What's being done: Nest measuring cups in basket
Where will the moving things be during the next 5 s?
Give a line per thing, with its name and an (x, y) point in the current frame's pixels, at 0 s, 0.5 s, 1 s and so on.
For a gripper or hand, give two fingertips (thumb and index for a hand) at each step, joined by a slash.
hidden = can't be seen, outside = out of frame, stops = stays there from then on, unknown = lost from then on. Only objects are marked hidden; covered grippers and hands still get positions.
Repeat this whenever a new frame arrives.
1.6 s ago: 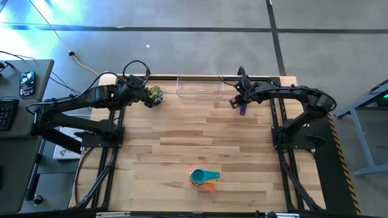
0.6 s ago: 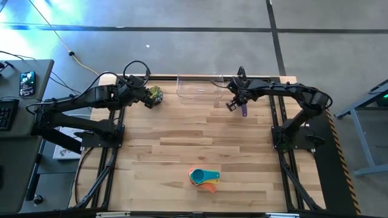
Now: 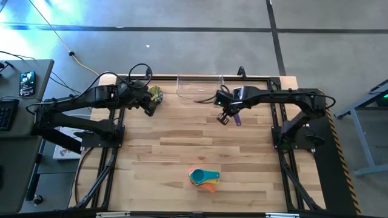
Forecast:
purple measuring cup: (234, 113) (222, 126) (210, 139) (200, 152) (200, 168) (202, 176) stops
hand on the left: outside outside outside (36, 51)/(35, 58) (79, 74)/(80, 81) outside outside outside outside outside outside
hand on the right: outside outside outside (39, 41)/(45, 44) (82, 64)/(87, 66) outside outside outside outside outside outside
robot's left gripper: (152, 98)/(153, 99) (155, 107)/(156, 109) (156, 115)/(157, 116) (156, 119)/(157, 120) (156, 118)/(157, 120) (156, 118)/(157, 119) (156, 117)/(157, 118) (156, 117)/(157, 118) (156, 117)/(157, 118) (156, 118)/(157, 119) (156, 132)/(157, 133)
robot's right gripper: (227, 111)/(227, 111) (213, 131)/(213, 131) (198, 151)/(198, 151) (192, 155)/(192, 155) (195, 174)/(195, 173) (199, 179)/(199, 178) (199, 182)/(199, 182) (201, 182)/(201, 181) (201, 182)/(200, 181) (203, 174)/(202, 171) (213, 157)/(213, 154)

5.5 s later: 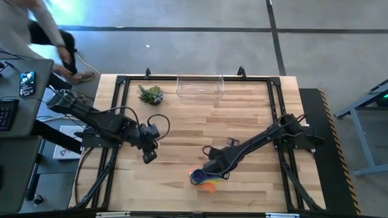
purple measuring cup: (203, 176) (203, 176) (203, 176) (203, 176) (202, 174) hidden hidden hidden (201, 144) stops
teal measuring cup: (203, 176) (203, 176) (203, 176) (203, 176) (202, 175) hidden hidden hidden (201, 145) stops
yellow measuring cup: (202, 178) (202, 178) (202, 178) hidden hidden hidden hidden hidden hidden (199, 147) (199, 147)
orange measuring cup: (201, 180) (201, 180) (201, 180) (201, 180) (200, 179) hidden hidden hidden (198, 148) stops
hand on the right: (63, 60)/(69, 63) (14, 28)/(21, 32) outside outside outside outside outside outside outside outside outside
robot's left gripper: (156, 147)/(157, 150) (157, 147)/(158, 149) (158, 146)/(158, 148) (157, 146)/(158, 148) (158, 146)/(158, 148) (158, 145)/(158, 148) (158, 145)/(158, 147) (160, 146)/(161, 148) (176, 152)/(176, 154) (187, 154)/(188, 157) (192, 159)/(193, 161)
robot's right gripper: (227, 158)/(228, 156) (226, 191)/(227, 189) (205, 198)/(205, 198) (198, 192)/(198, 192) (202, 187)/(202, 187) (198, 175)/(198, 175) (195, 158)/(195, 158) (199, 158)/(199, 158) (209, 134)/(209, 134) (215, 127)/(215, 127) (214, 133)/(214, 133)

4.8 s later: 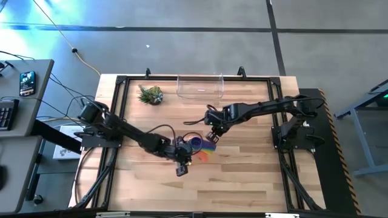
robot's left gripper: (191, 158)/(191, 161) (195, 158)/(196, 160) (197, 152)/(198, 154) (199, 150)/(200, 152) (198, 149)/(199, 151) (187, 151)/(188, 153) (177, 140)/(178, 143) (161, 126)/(162, 128) (151, 116)/(152, 118) (146, 111)/(147, 114) (146, 111)/(147, 113)
robot's right gripper: (215, 132)/(215, 132) (212, 136)/(212, 136) (210, 142)/(210, 142) (208, 146)/(208, 146) (210, 145)/(210, 145) (212, 146)/(212, 146) (207, 139)/(207, 139) (197, 125)/(197, 125) (191, 111)/(191, 111) (187, 100)/(187, 100) (186, 92)/(188, 89)

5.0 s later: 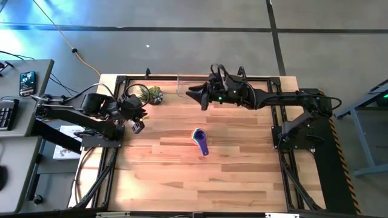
robot's right gripper: (186, 92)/(188, 89) (189, 83)/(194, 76) (204, 111)/(213, 106) (202, 131)/(212, 128) (200, 142)/(210, 138) (199, 146)/(209, 142) (199, 147)/(208, 143) (199, 150)/(209, 146) stops

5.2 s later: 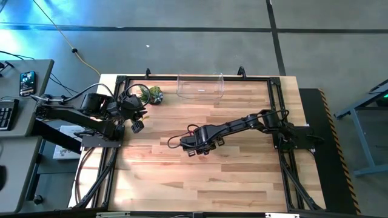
robot's left gripper: (146, 109)/(147, 111) (146, 109)/(147, 111) (145, 106)/(146, 108) (144, 101)/(145, 104) (141, 95)/(143, 97) (138, 91)/(140, 92) (137, 88)/(138, 90) stops
robot's right gripper: (202, 150)/(207, 148) (202, 149)/(207, 147) (199, 142)/(204, 140) (194, 124)/(198, 121) (198, 90)/(202, 86) (205, 85)/(207, 81) (206, 94)/(208, 90) stops

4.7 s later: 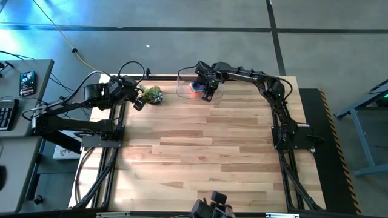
robot's left gripper: (137, 88)/(139, 89) (137, 88)/(139, 90) (141, 94)/(142, 95) (139, 94)/(140, 95) (143, 101)/(144, 103) (149, 107)/(150, 109) stops
robot's right gripper: (207, 94)/(209, 90) (207, 95)/(210, 89) (202, 83)/(206, 78) (194, 78)/(198, 72) (185, 81)/(190, 74) (181, 97)/(186, 89) (199, 90)/(204, 80) (247, 80)/(252, 73) (246, 107)/(247, 100) (245, 118)/(245, 111) (244, 122)/(244, 115)

